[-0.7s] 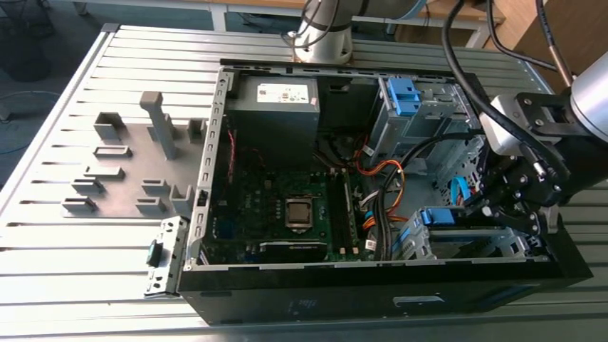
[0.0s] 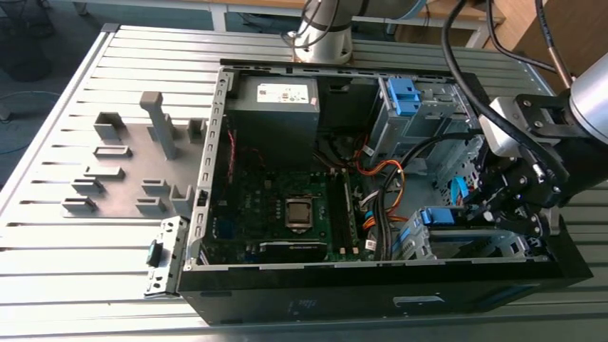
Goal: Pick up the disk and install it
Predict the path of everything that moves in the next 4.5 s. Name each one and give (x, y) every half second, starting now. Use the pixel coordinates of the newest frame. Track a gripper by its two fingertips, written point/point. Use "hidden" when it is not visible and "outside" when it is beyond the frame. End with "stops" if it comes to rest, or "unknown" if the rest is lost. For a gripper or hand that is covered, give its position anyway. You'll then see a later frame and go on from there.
gripper: (472, 204)/(477, 219) (479, 197)/(485, 212) (480, 197)/(484, 209) (478, 205)/(478, 205) (475, 208)/(475, 209) (475, 211)/(475, 211) (476, 211)/(476, 211) (482, 208)/(482, 208) (490, 204)/(491, 204) (500, 197)/(501, 198)

